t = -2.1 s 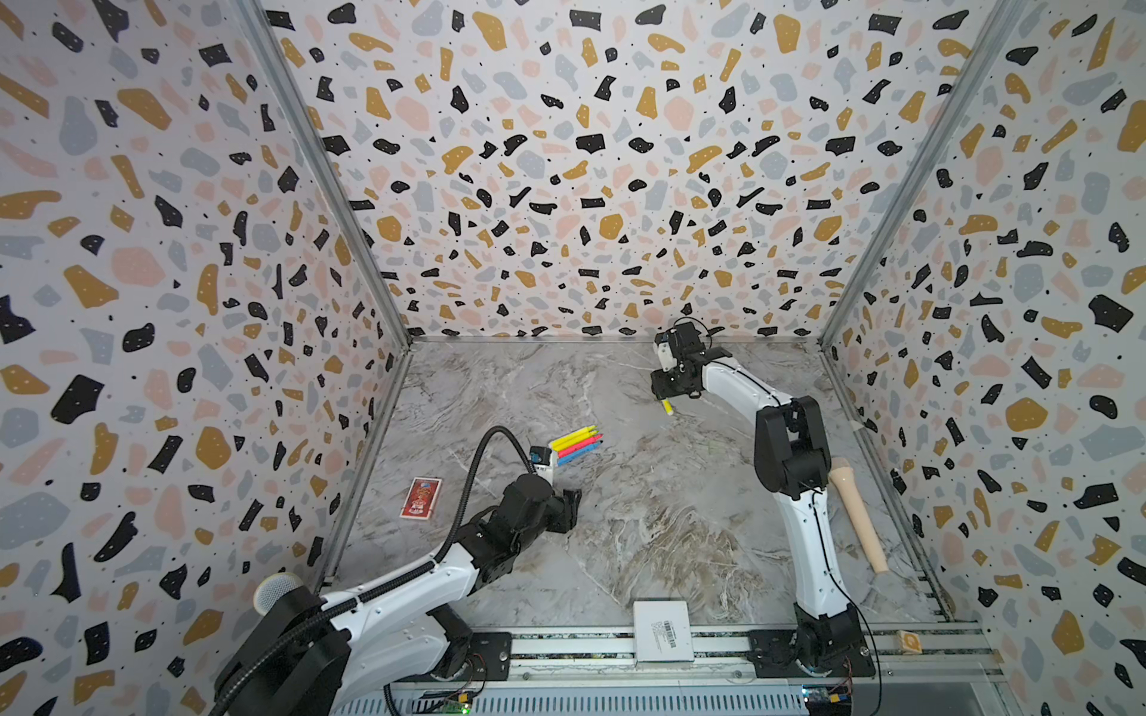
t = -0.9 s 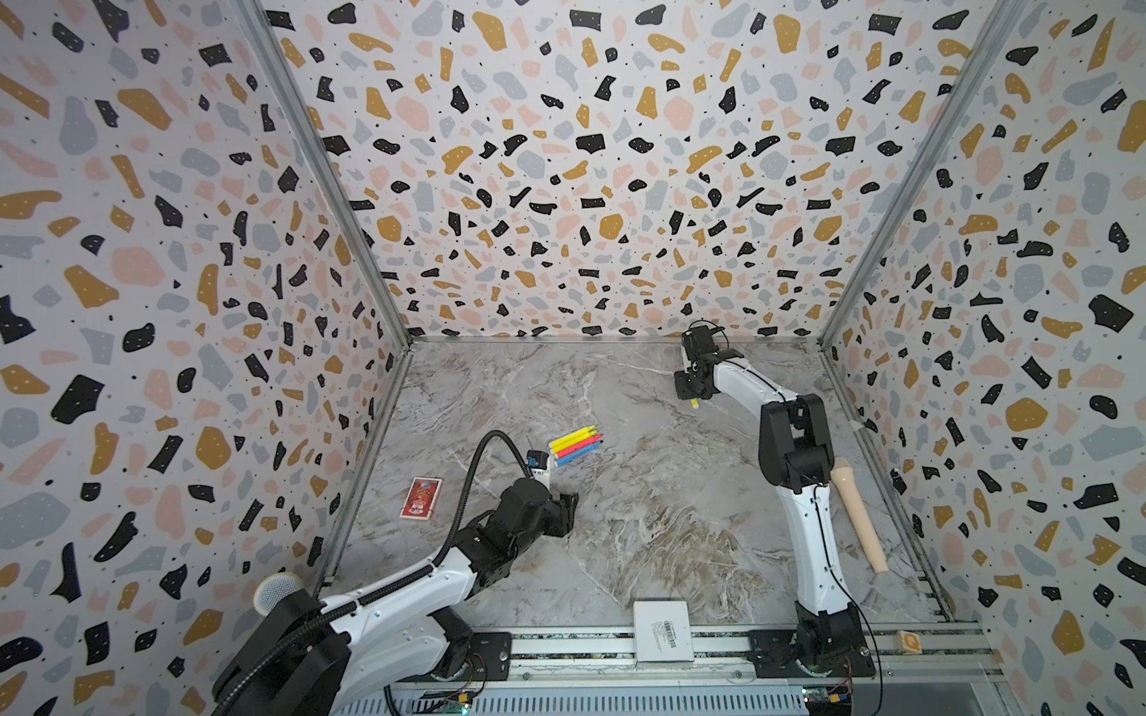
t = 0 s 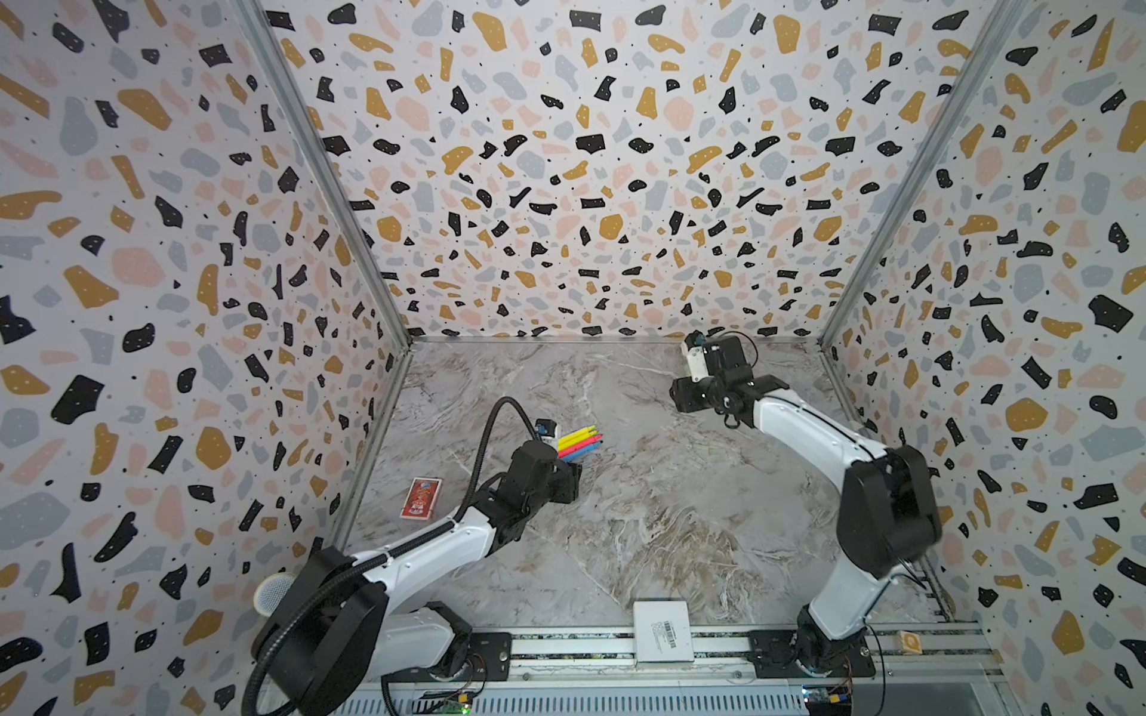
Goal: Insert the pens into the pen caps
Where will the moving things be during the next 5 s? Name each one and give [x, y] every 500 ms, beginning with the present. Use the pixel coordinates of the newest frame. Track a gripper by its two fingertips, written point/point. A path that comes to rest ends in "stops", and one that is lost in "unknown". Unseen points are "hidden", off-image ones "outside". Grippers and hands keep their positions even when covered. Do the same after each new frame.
blue pen: [580, 455] [580, 455] [580, 455] [580, 455] [580, 455] hidden hidden [607, 496] [628, 499] [634, 510] [637, 512]
robot's left gripper: [555, 463]/[580, 465] [565, 454]/[587, 458] [566, 448]/[588, 452] [567, 448]/[587, 453] [571, 454]/[588, 459] [586, 473]/[599, 478] [593, 476]/[598, 479] [601, 508]/[604, 510] [620, 515]/[623, 517] [631, 518]/[634, 520] [630, 519]/[640, 526]
robot's right gripper: [672, 392]/[695, 388] [675, 462]/[697, 453] [678, 477]/[698, 467] [679, 477]/[699, 468] [679, 475]/[699, 467] [680, 474]/[700, 466] [682, 471]/[702, 464] [669, 484]/[686, 479] [648, 496]/[660, 492] [636, 491]/[643, 487] [636, 488]/[638, 487]

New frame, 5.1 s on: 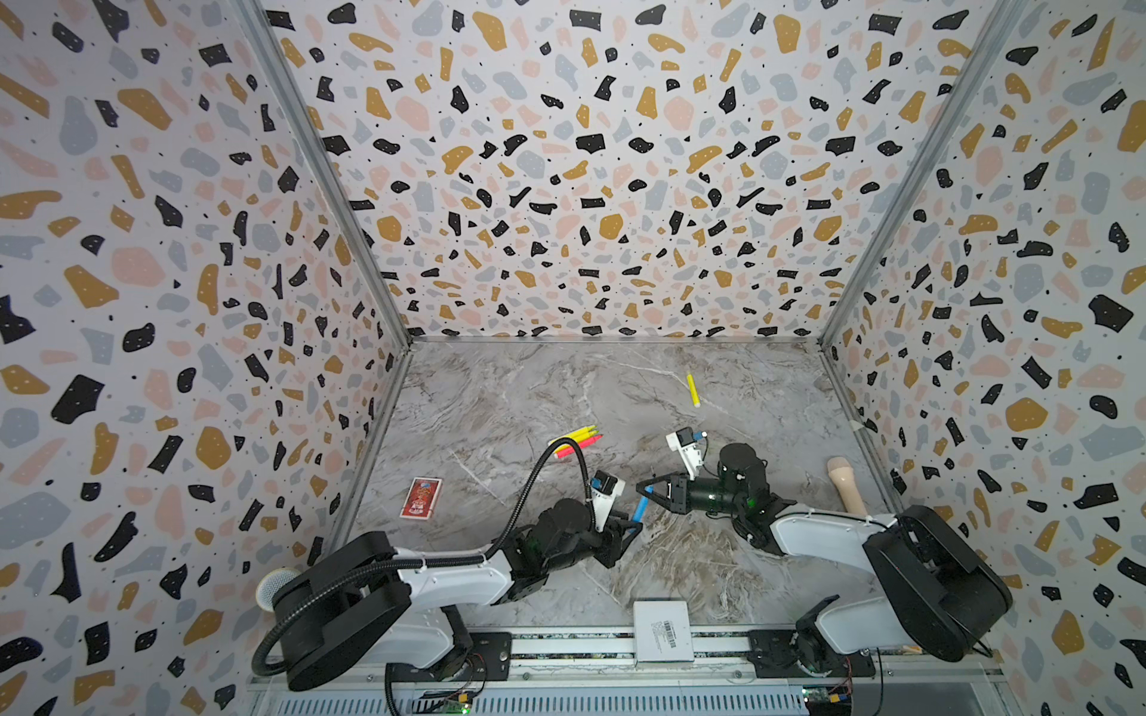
blue pen: [638, 512] [642, 507] [643, 505] [640, 504] [635, 501] [625, 502] [613, 507] stops
robot's left gripper: [630, 517]/[642, 526] [636, 511]/[649, 520] [640, 512]/[647, 517] [638, 510]/[647, 516] [640, 510]/[643, 513] [626, 518]/[630, 520] [615, 521]/[619, 524] stops
robot's right gripper: [637, 488]/[639, 487] [639, 485]/[641, 484] [640, 485]/[642, 483] [638, 487]/[640, 486] [635, 492]/[641, 489] [666, 451]/[684, 450] [675, 456]/[698, 459] [668, 449]/[691, 449] [655, 460]/[677, 459] [660, 477]/[684, 475] [666, 454]/[689, 452]

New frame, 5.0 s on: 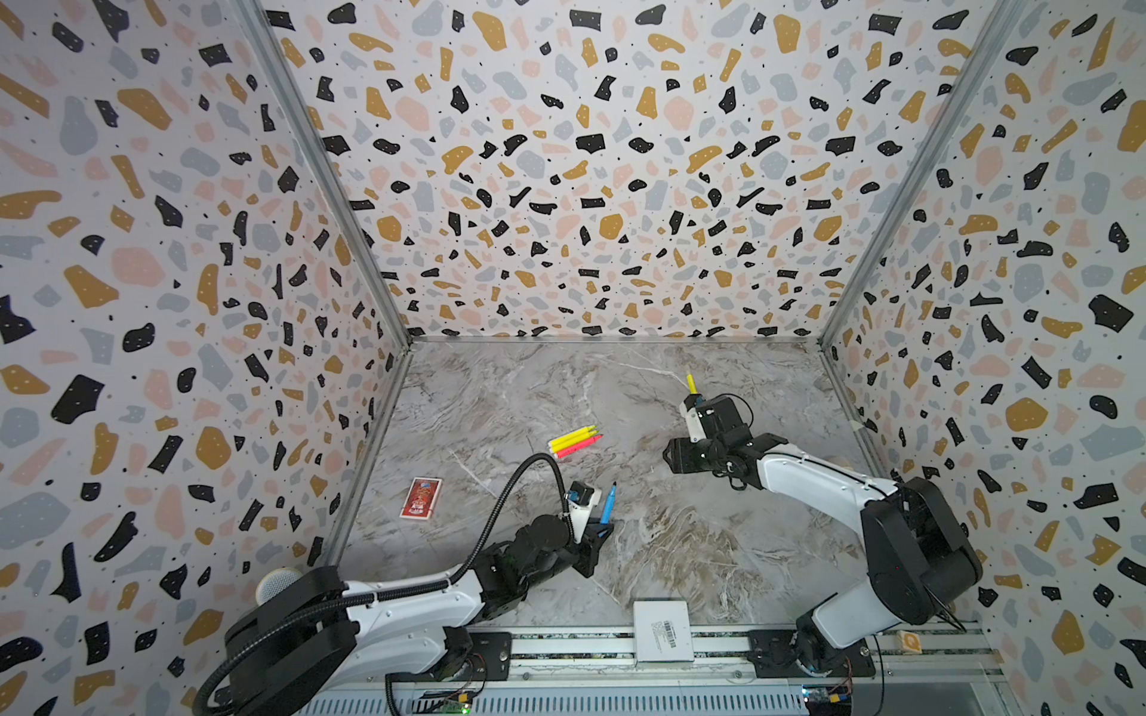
blue pen: [607, 510] [607, 510] [607, 510] [607, 509] [610, 504] [612, 498] [619, 498] [629, 501] stops
clear pen cap: hidden hidden hidden hidden hidden [659, 444] [659, 442] [655, 442] [644, 447] [637, 454] [634, 463]
robot's left gripper: [609, 523]/[613, 526] [608, 524]/[612, 527] [608, 525]/[612, 528] [608, 525]/[612, 528] [607, 523]/[611, 526] [612, 515]/[615, 518] [626, 517]/[629, 520] [636, 514]/[639, 517] stops
robot's right gripper: [664, 455]/[688, 453] [680, 461]/[698, 459] [683, 469]/[697, 467] [684, 470]/[693, 469] [679, 473]/[684, 472] [659, 444]/[662, 443] [658, 441]/[660, 439] [653, 440]/[653, 438] [641, 447]/[641, 445] [634, 453]/[635, 451] [630, 463]/[630, 460]

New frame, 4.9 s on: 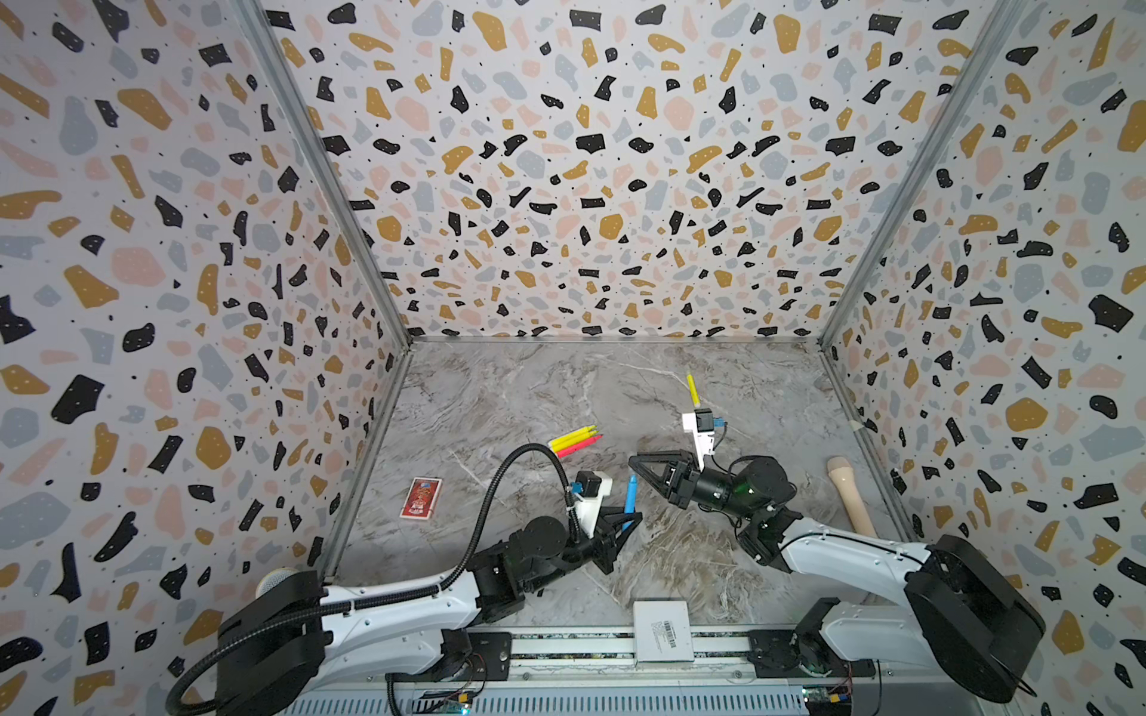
blue pen: [630, 498] [630, 498] [632, 492] [634, 494] [634, 498] [632, 510] [628, 528] [624, 516] [619, 503] [616, 494] [616, 489]
clear pen cap: [634, 460] [634, 473] [636, 465] [638, 467] [638, 470] [637, 482] [636, 499] [628, 488] [621, 476] [615, 467] [613, 461]
robot's left gripper: [636, 512]/[640, 515] [636, 513]/[640, 516] [639, 507]/[642, 510] [640, 508]/[644, 511] [640, 510]/[644, 513] [637, 525]/[640, 528] [631, 536]/[634, 539] [623, 531]/[625, 534] [623, 523]/[626, 526] [625, 493]/[627, 496] [629, 498]/[630, 502]
robot's right gripper: [629, 461]/[630, 458] [628, 485]/[629, 477] [645, 494]/[649, 474] [632, 444]/[641, 430] [625, 453]/[628, 447] [626, 480]/[628, 476] [624, 495]/[627, 493] [617, 489]/[620, 486] [603, 480]/[607, 477] [624, 484]/[634, 466] [638, 485]/[643, 465]

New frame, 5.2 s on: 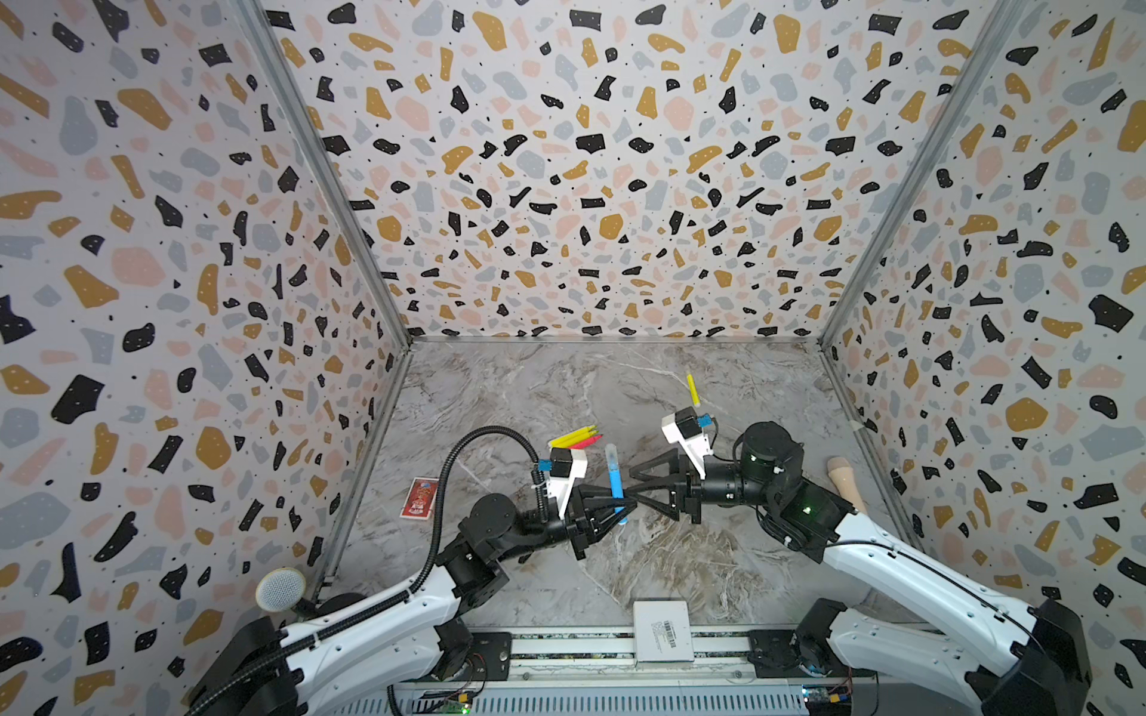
blue pen: [616, 487] [618, 488] [620, 489] [651, 433] [668, 397] [677, 387] stops
clear pen cap: [612, 458] [615, 459] [618, 460] [649, 406] [664, 379] hidden hidden hidden hidden hidden [680, 376]
robot's left gripper: [630, 500]/[631, 504] [634, 504]/[635, 508] [623, 484]/[636, 504] [581, 479]/[608, 489] [568, 484]/[595, 493] [560, 488]/[587, 497] [560, 488]/[586, 496] [557, 490]/[584, 498] [553, 489]/[582, 497] [557, 459]/[587, 463] [557, 446]/[582, 448]
robot's right gripper: [627, 492]/[630, 474] [615, 492]/[615, 481] [613, 488]/[613, 482] [647, 418]/[652, 416] [659, 381]/[664, 380] [669, 379]/[675, 378] [676, 379]/[681, 377] [674, 378]/[684, 376] [643, 392]/[661, 386] [654, 414]/[674, 404] [681, 453]/[702, 437]

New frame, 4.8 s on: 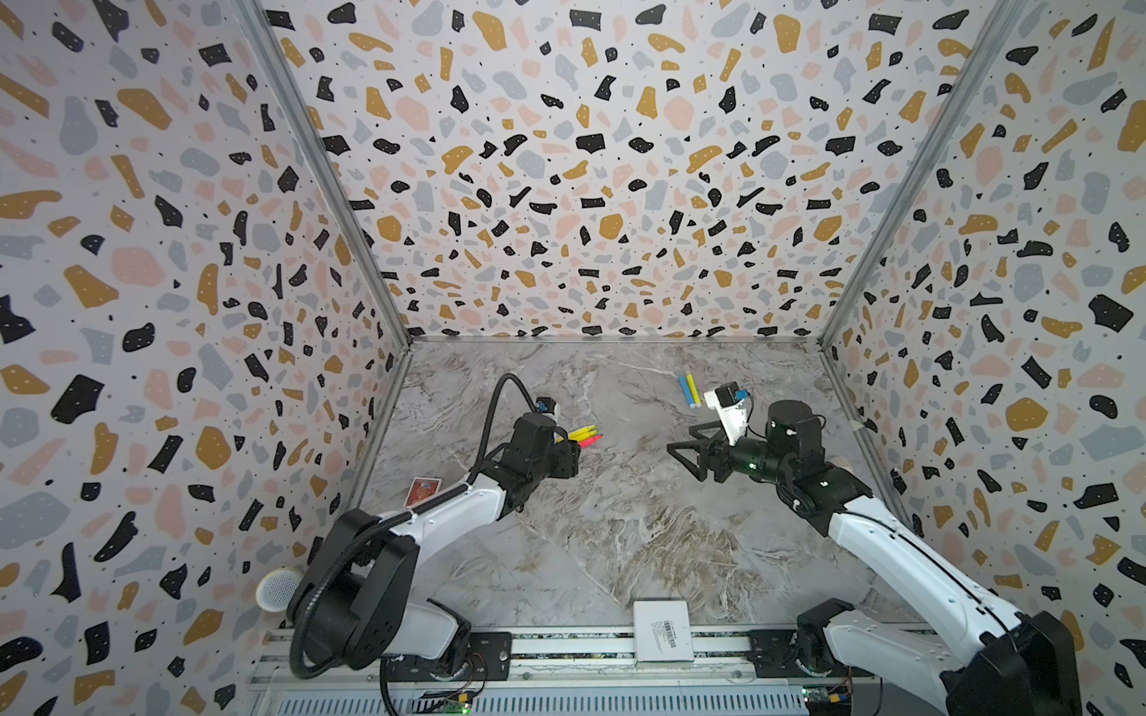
pink pen: [578, 446] [578, 446] [578, 446] [579, 446] [586, 449] [593, 456] [621, 479] [646, 486] [654, 491] stops
robot's left gripper: [553, 446]/[580, 447] [562, 445]/[586, 447] [564, 443]/[587, 446] [569, 444]/[587, 447] [582, 456]/[598, 461] [594, 460]/[599, 462] [613, 494]/[617, 496] [639, 499]/[643, 502] [647, 505]/[651, 508] stops
robot's right gripper: [669, 447]/[689, 431] [686, 468]/[707, 453] [688, 468]/[708, 452] [688, 468]/[708, 451] [688, 468]/[708, 451] [690, 467]/[710, 450] [689, 465]/[711, 456] [664, 486]/[678, 481] [649, 487]/[656, 485] stops

